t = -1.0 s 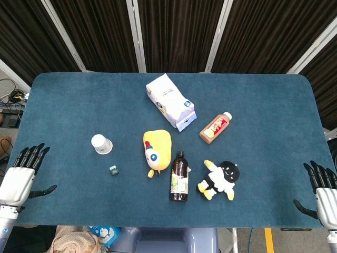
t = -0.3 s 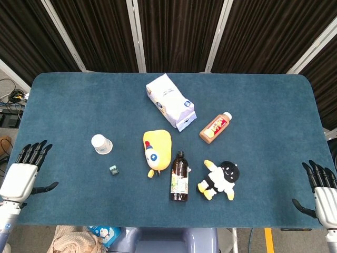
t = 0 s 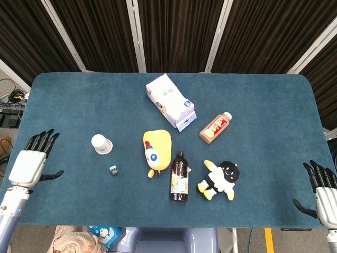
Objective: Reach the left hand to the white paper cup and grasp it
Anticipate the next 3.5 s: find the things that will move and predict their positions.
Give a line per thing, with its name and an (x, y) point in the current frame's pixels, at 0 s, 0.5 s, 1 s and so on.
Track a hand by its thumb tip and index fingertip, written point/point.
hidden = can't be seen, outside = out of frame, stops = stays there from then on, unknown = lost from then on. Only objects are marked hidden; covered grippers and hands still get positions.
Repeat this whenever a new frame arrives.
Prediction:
white paper cup: (102, 144) (102, 144) (102, 144) (102, 143) (105, 145) (110, 156) (111, 169) (112, 170)
left robot hand: (64, 171)/(59, 133) (87, 155)/(87, 121) (97, 150)/(97, 124) (98, 148)/(97, 131) (101, 150)/(100, 133) (104, 160)/(104, 144) (105, 175)/(107, 154) (105, 180)/(111, 152)

